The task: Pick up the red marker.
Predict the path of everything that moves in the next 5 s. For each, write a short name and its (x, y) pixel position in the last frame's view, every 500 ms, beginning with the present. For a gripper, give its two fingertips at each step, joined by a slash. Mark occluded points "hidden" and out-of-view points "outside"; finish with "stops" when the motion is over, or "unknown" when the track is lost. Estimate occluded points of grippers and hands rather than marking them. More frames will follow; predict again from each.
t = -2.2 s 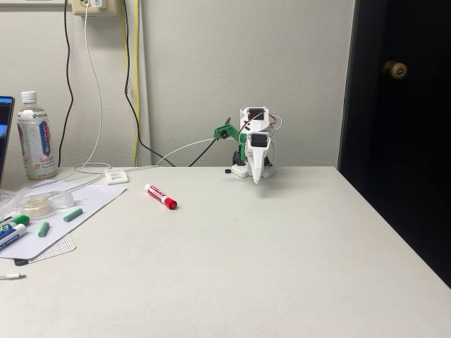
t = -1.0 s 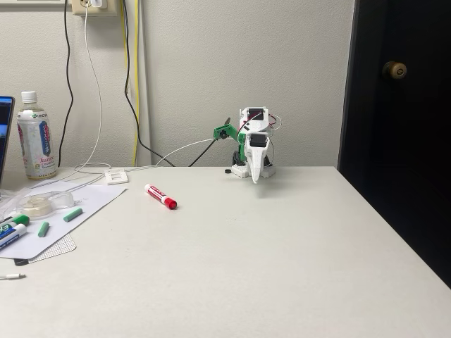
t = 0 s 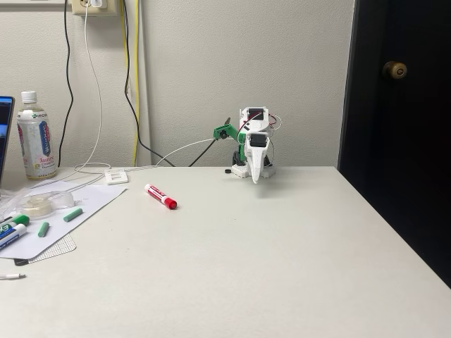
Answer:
white robot gripper: (255, 183)/(255, 180) (255, 183)/(255, 180) (253, 176)/(253, 174) (245, 161)/(246, 159) (238, 139)/(239, 138) (225, 135)/(227, 134) (204, 133)/(207, 133) (189, 142)/(192, 142) (182, 153)/(184, 154) (176, 162)/(179, 163) (170, 167)/(173, 167)

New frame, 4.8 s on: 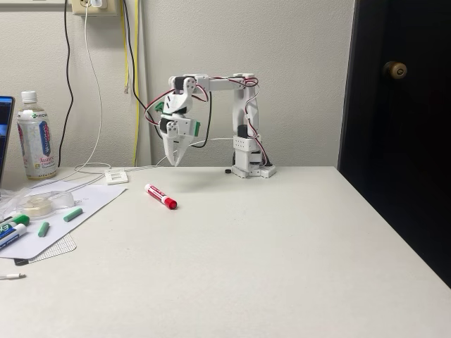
red marker: (161, 196) (161, 196) (161, 196) (161, 196) (161, 196) (161, 196) (161, 196) (163, 196) (166, 177) (180, 145) (208, 119)
white robot gripper: (173, 165)/(176, 166) (165, 168)/(168, 169) (149, 177)/(166, 177) (143, 187)/(166, 186) (142, 196)/(167, 194) (143, 202)/(169, 196) (154, 202)/(169, 196) (156, 201)/(168, 196) (160, 180)/(170, 178) (175, 148)/(185, 145) (203, 121)/(212, 119)

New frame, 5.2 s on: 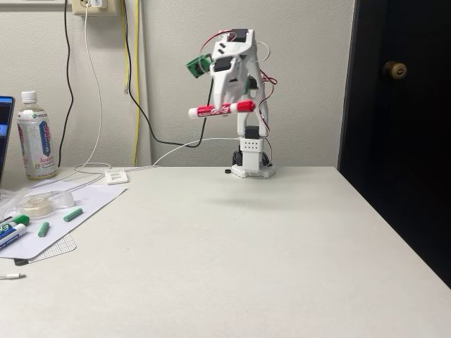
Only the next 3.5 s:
red marker: (222, 110) (239, 99) (256, 88) (269, 82) (262, 96) (256, 111) (257, 116) (259, 117)
white robot gripper: (218, 112)/(225, 111) (237, 99)/(241, 101) (255, 87)/(257, 91) (269, 80)/(269, 87) (263, 94)/(262, 101) (256, 108)/(256, 115) (257, 113)/(257, 120) (260, 114)/(260, 122)

